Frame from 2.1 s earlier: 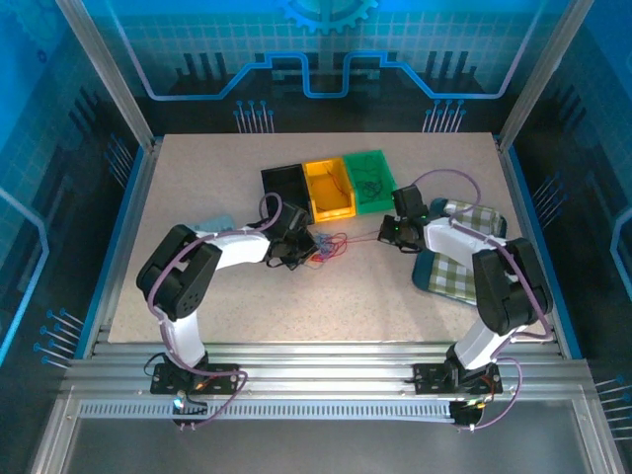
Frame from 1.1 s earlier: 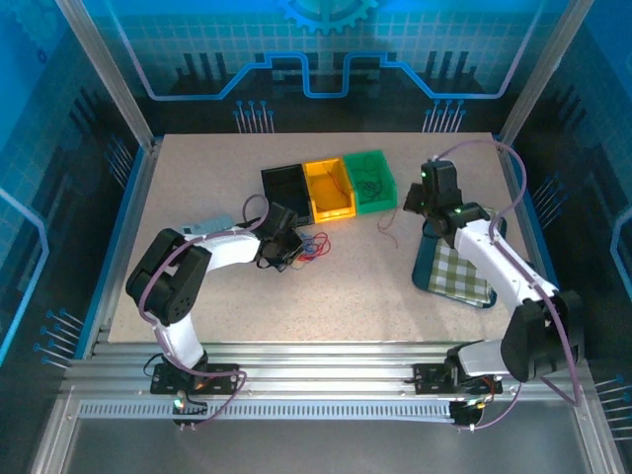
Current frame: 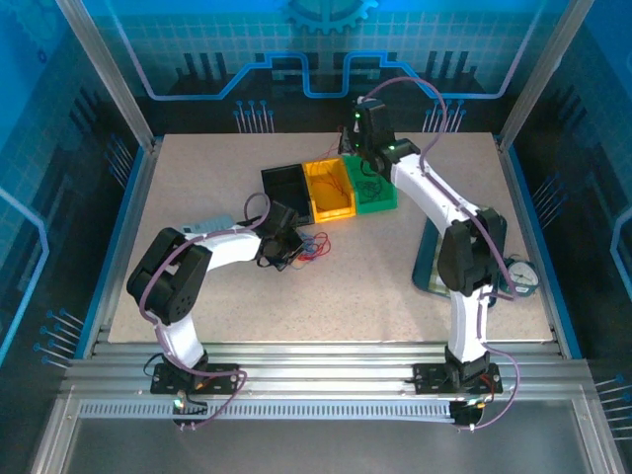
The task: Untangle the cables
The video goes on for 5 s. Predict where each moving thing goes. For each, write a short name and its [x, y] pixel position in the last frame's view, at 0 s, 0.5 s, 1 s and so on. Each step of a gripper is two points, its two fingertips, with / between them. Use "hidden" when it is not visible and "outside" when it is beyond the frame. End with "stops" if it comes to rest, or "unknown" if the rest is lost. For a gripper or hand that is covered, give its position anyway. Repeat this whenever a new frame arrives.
red cable: [330, 167] [329, 181] [329, 195] stops
robot's right gripper: [348, 136]/[348, 136] [351, 152]/[351, 152] [338, 175]/[338, 175] [336, 195]/[336, 195] [330, 193]/[340, 192] [336, 176]/[352, 175] [329, 233]/[342, 231] [329, 244]/[341, 242] [327, 249]/[337, 247] [327, 249]/[333, 248] [335, 248]/[335, 248]

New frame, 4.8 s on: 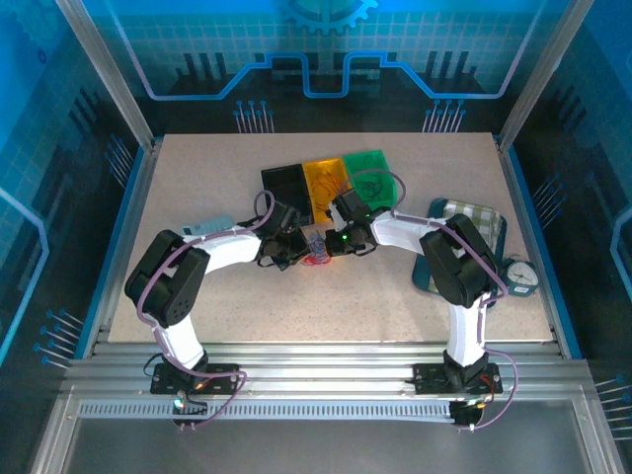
red cable: [319, 257] [346, 241] [377, 217] [405, 198] [449, 185] [379, 182] [336, 170] [328, 183] stops
red cable: [312, 258] [304, 261] [301, 262] [293, 263] [276, 264] [300, 261] [305, 260] [306, 260] [307, 258] [306, 257] [303, 255]
blue cable: [314, 246] [312, 249] [313, 247] [308, 251] [300, 258] [317, 257] [322, 257] [322, 257] [323, 256] [323, 254] [322, 251]
robot's left gripper: [305, 255]/[306, 254] [288, 262]/[288, 262] [291, 260]/[291, 260] [284, 263]/[284, 263] [259, 266]/[259, 266] [291, 255]/[291, 255] [293, 258]/[293, 257] [293, 255]/[293, 255] [296, 252]/[296, 252] [294, 252]/[294, 252] [295, 246]/[295, 246]
robot's right gripper: [330, 249]/[330, 249] [370, 236]/[370, 236] [387, 226]/[387, 226] [423, 206]/[423, 206] [469, 199]/[469, 199] [381, 186]/[381, 186] [348, 171]/[349, 171] [342, 180]/[351, 182] [318, 241]/[328, 239] [318, 249]/[327, 248] [314, 247]/[321, 247]

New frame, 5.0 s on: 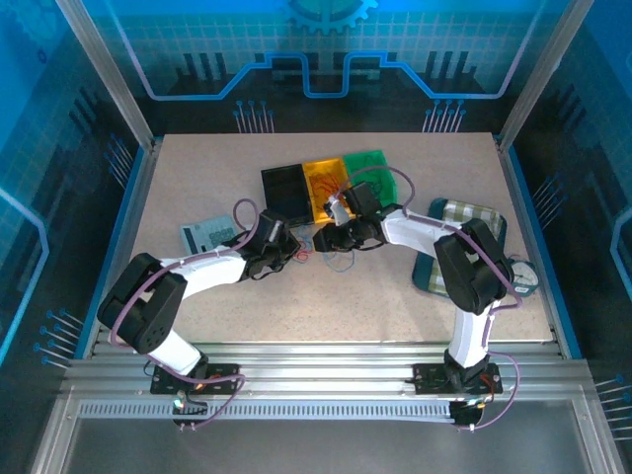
red cable: [303, 255] [308, 255] [313, 255] [316, 258] [320, 260] [323, 260] [321, 257] [317, 249] [312, 241] stops
blue cable: [322, 251] [324, 252] [326, 254] [330, 255] [333, 258] [334, 260] [330, 258] [320, 255] [311, 252] stops
robot's left gripper: [295, 246]/[295, 246] [296, 246]/[296, 246] [278, 261]/[290, 246] [292, 251]/[307, 236] [306, 252]/[322, 242] [309, 256]/[316, 253] [307, 256]/[307, 256] [279, 258]/[279, 258] [279, 259]/[279, 258] [287, 262]/[287, 262] [287, 262]/[287, 262]
robot's right gripper: [314, 248]/[321, 248] [314, 243]/[318, 244] [328, 241]/[328, 241] [328, 246]/[328, 246] [333, 247]/[333, 247] [334, 245]/[334, 245] [340, 241]/[340, 241] [389, 236]/[389, 236] [365, 233]/[371, 233] [328, 239]/[339, 240] [318, 236]/[326, 238]

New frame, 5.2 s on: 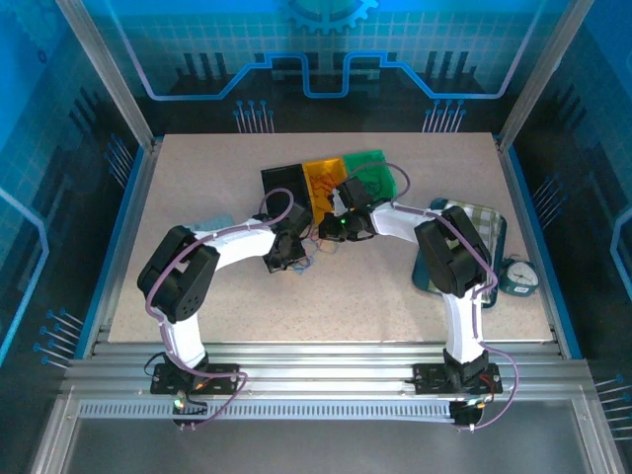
red cable: [314, 241] [335, 243] [355, 247] [410, 226] [374, 225] [351, 235] [353, 233] [355, 234] [399, 227] [388, 218] [369, 189]
blue cable: [312, 251] [311, 253] [307, 256] [322, 253] [306, 255] [288, 261] [287, 262] [284, 263] [268, 276] stops
robot's left gripper: [287, 262]/[287, 262] [266, 269]/[266, 269] [264, 265]/[264, 265] [241, 276]/[241, 276] [269, 259]/[288, 249] [295, 228]/[324, 220] [296, 252]/[321, 252] [305, 257]/[306, 257] [285, 259]/[285, 259] stops
robot's right gripper: [320, 236]/[321, 236] [387, 223]/[387, 223] [430, 228]/[430, 228] [483, 221]/[483, 221] [444, 210]/[444, 210] [409, 218]/[409, 218] [409, 214]/[409, 214] [409, 214]/[409, 214] [462, 217]/[462, 217] [457, 205]/[457, 205] [442, 153]/[442, 153]

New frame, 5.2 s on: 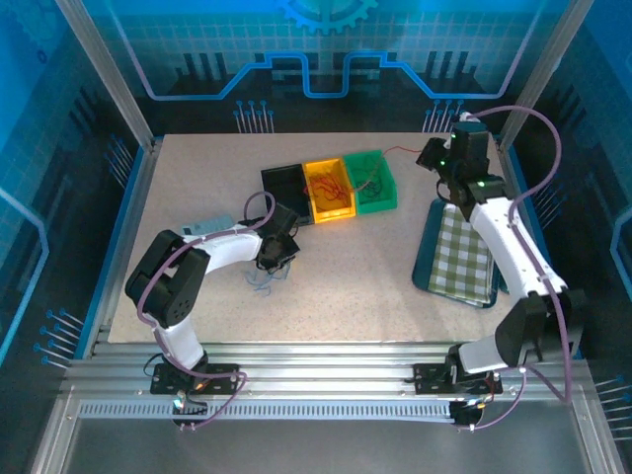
red cable: [361, 175] [345, 169] [346, 170] [327, 174] [315, 177] [312, 179] stops
robot's left gripper: [287, 259]/[287, 259] [287, 258]/[287, 258] [288, 257]/[288, 257] [288, 257]/[289, 257] [288, 257]/[289, 257] [288, 257]/[288, 257] [288, 257]/[288, 257] [288, 257]/[288, 257] [288, 256]/[288, 256] [287, 255]/[287, 255] [273, 242]/[273, 242]
robot's right gripper: [431, 146]/[431, 146] [405, 134]/[405, 134] [411, 128]/[411, 128] [375, 134]/[375, 134] [350, 152]/[350, 152] [334, 170]/[334, 170] [331, 182]/[331, 182] [324, 188]/[333, 185] [319, 173]/[333, 169] [311, 175]/[323, 171] [289, 171]/[301, 166]

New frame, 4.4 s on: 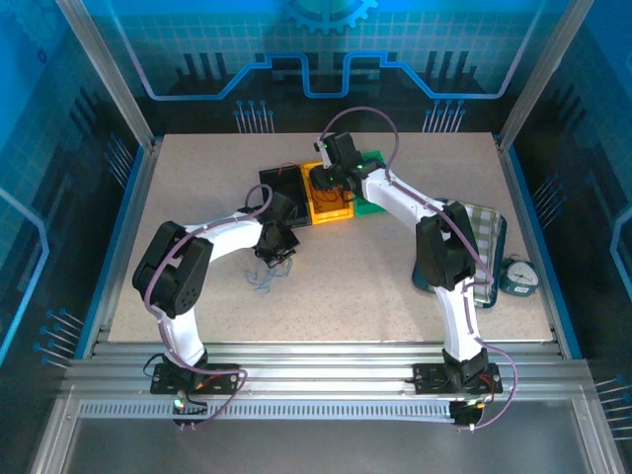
blue cable: [268, 276] [263, 268] [260, 263] [259, 260] [267, 253] [285, 242] [289, 240] [293, 238] [297, 237] [302, 239] [310, 242]
robot's left gripper: [287, 256]/[288, 256] [273, 245]/[273, 245] [272, 233]/[272, 233] [272, 231]/[272, 230] [285, 224]/[285, 223] [305, 220]/[305, 220] [308, 212]/[308, 212] [309, 210]/[309, 210] [308, 214]/[308, 214] [302, 221]/[311, 213] [288, 238]/[301, 231]
robot's right gripper: [316, 178]/[328, 174] [290, 167]/[302, 162] [293, 175]/[303, 170] [303, 179]/[314, 173] [317, 169]/[328, 165] [319, 193]/[330, 191] [314, 221]/[322, 221] [310, 217]/[316, 217] [309, 221]/[310, 221] [317, 227]/[317, 227] [326, 229]/[326, 229]

